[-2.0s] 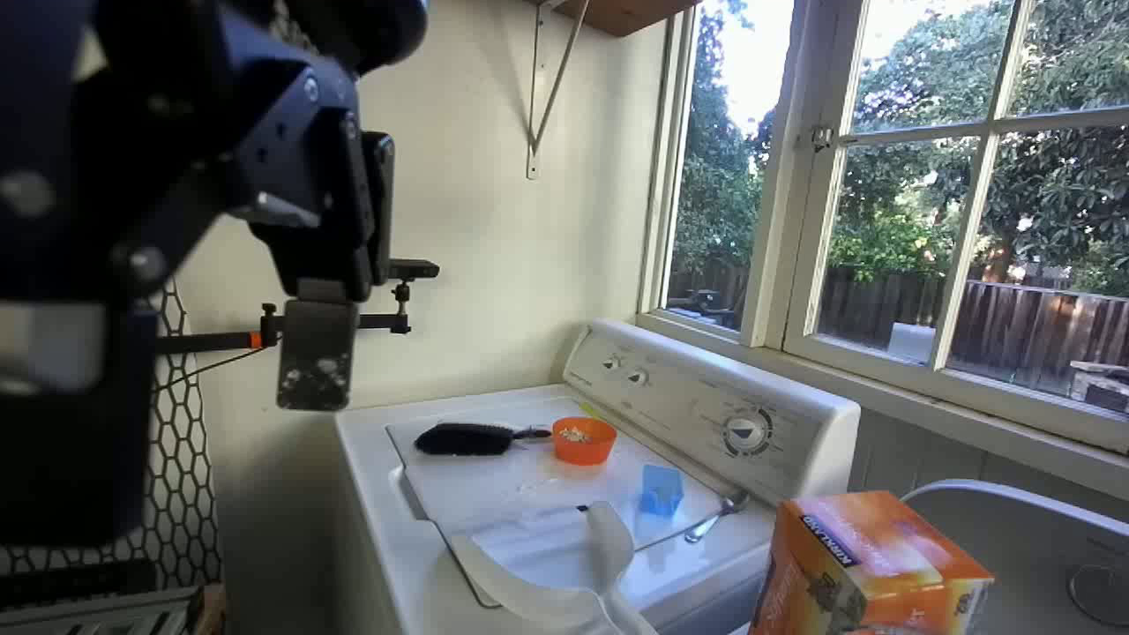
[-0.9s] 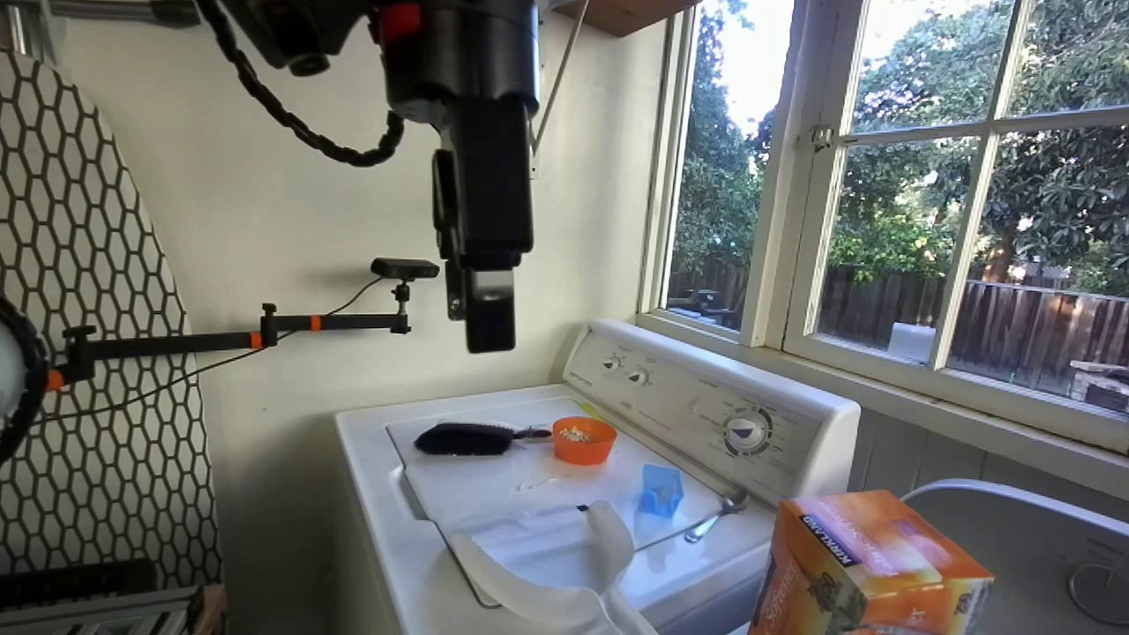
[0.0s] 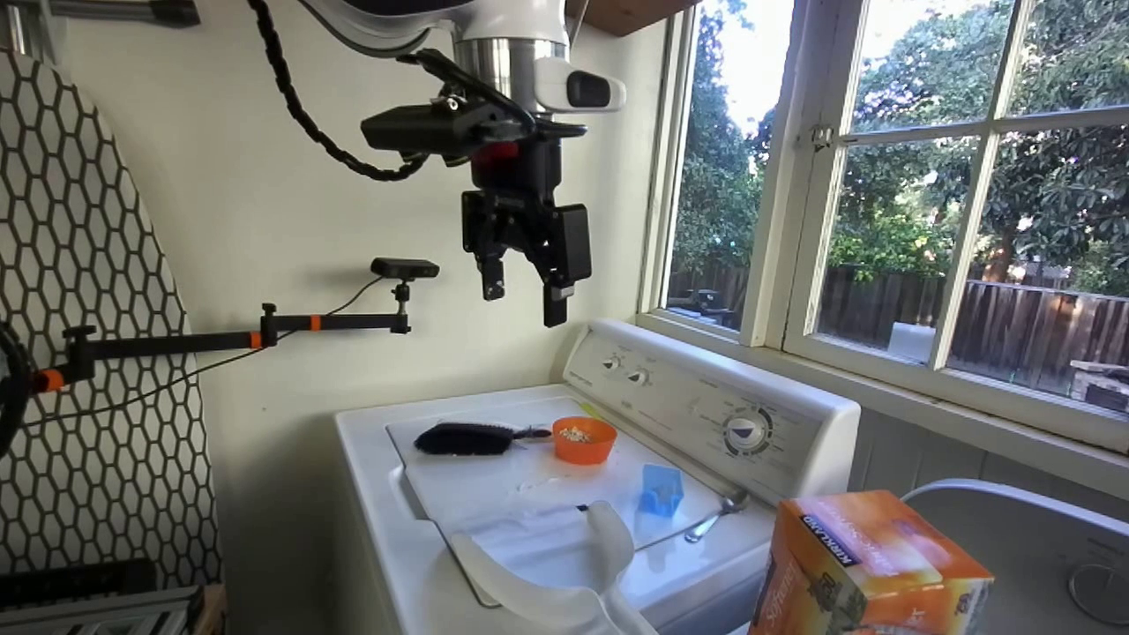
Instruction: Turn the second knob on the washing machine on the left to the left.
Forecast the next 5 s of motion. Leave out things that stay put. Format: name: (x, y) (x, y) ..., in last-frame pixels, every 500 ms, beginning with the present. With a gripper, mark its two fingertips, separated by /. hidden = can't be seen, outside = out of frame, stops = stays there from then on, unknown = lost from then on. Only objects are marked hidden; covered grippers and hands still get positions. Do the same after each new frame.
gripper: (555, 326)/(497, 303) (554, 324)/(496, 301) (551, 313)/(496, 292) (560, 325)/(507, 305) (555, 321)/(503, 305) (557, 321)/(506, 306) (560, 317)/(510, 304) (561, 323)/(514, 310) (577, 343)/(533, 329) (590, 348)/(549, 334) (594, 350)/(554, 336)

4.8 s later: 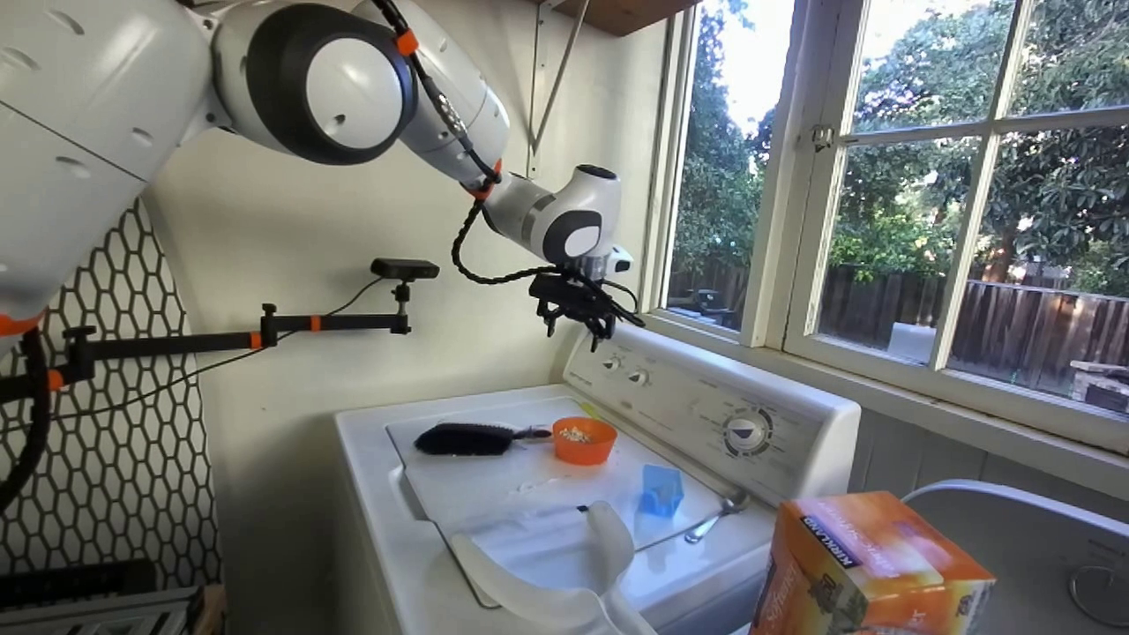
gripper: (594, 350)/(553, 337) (599, 346)/(559, 333) (612, 339)/(575, 324) (610, 349)/(576, 331) (611, 350)/(577, 331) (611, 350)/(577, 331) (602, 358)/(573, 336) (596, 363)/(572, 339) (597, 369)/(574, 347) (606, 376)/(581, 358) (629, 375)/(600, 359)

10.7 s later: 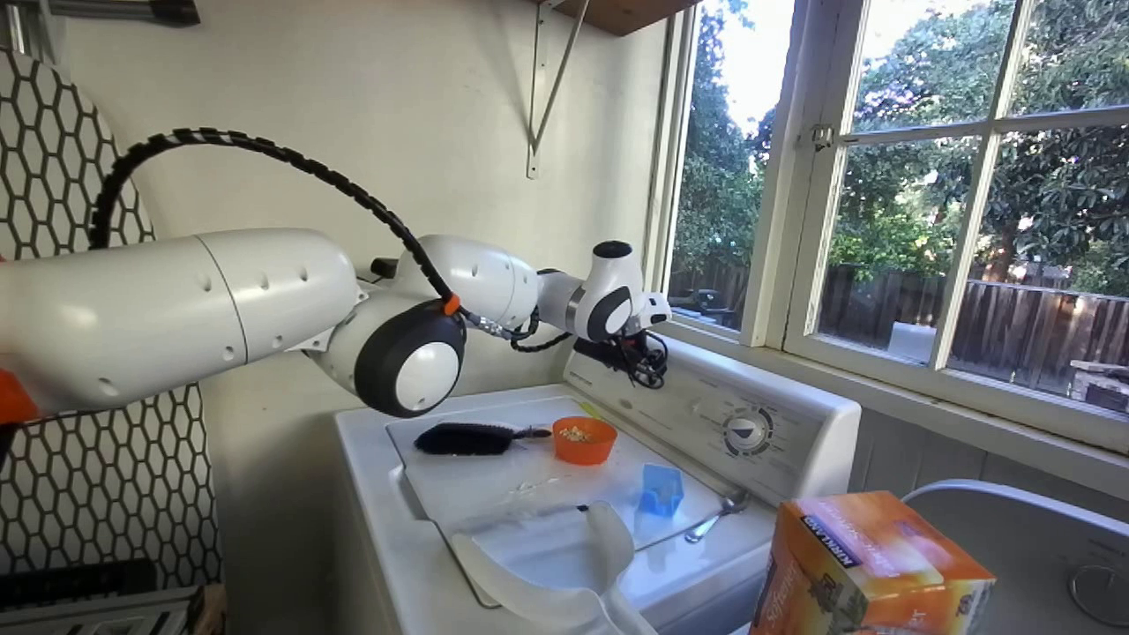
gripper: (653, 383)/(619, 370) (653, 379)/(620, 366) (645, 381)/(621, 371) (642, 378)/(631, 374) (639, 376)/(633, 373) (639, 375)/(633, 374) (638, 375)/(632, 374) (637, 376)/(630, 376) (622, 404)/(617, 405) (630, 394)/(606, 400) (639, 370)/(601, 380)

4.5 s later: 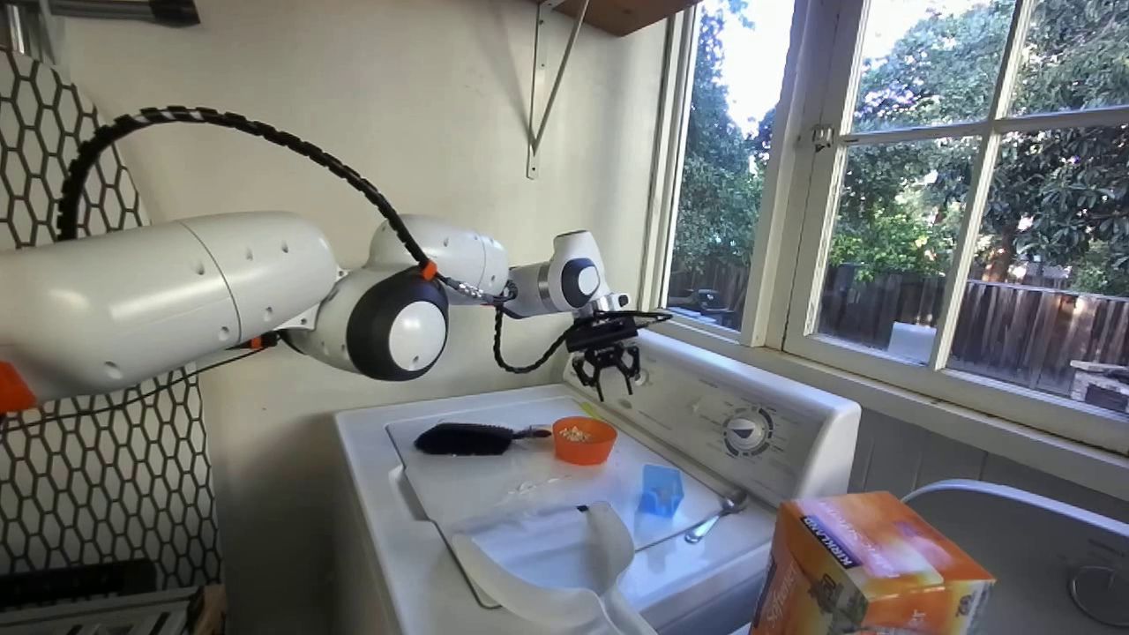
gripper: (631, 392)/(606, 399) (640, 370)/(601, 380) (648, 372)/(611, 379) (645, 377)/(625, 380) (641, 377)/(633, 377) (640, 378)/(633, 377) (640, 379)/(633, 376) (638, 380)/(633, 375) (638, 380)/(633, 374) (640, 375)/(629, 362) (636, 349)/(613, 324)

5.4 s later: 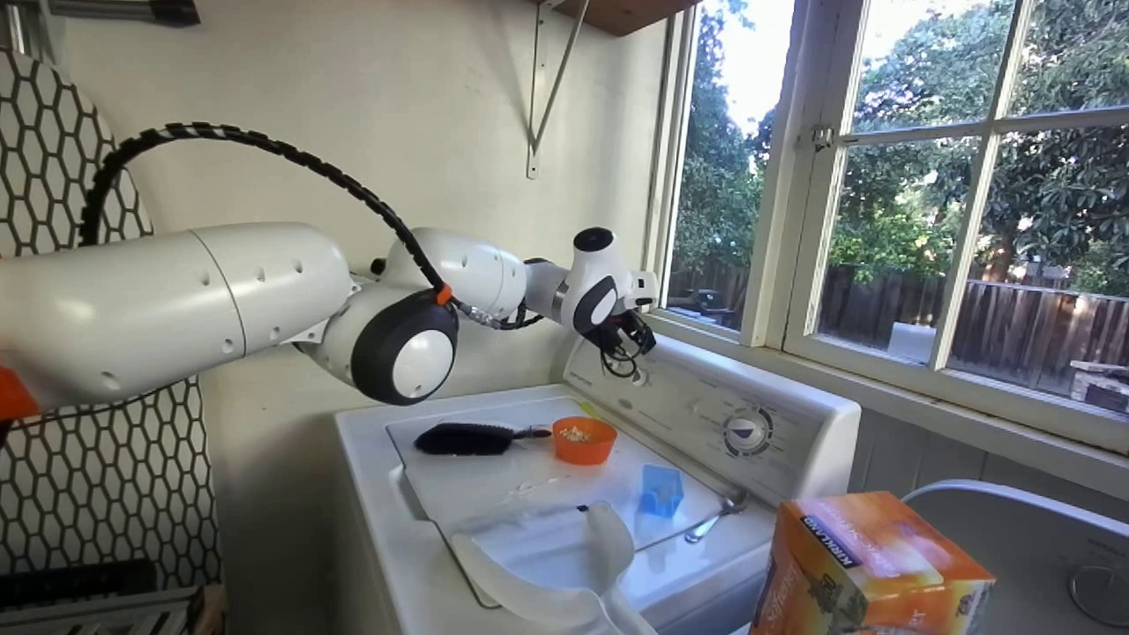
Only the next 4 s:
gripper: (645, 351)/(617, 332) (622, 340)/(593, 324) (595, 344)/(565, 329) (580, 349)/(550, 335) (579, 349)/(549, 335) (561, 363)/(535, 348) (556, 374)/(535, 361) (562, 380)/(534, 374) (574, 374)/(543, 373)

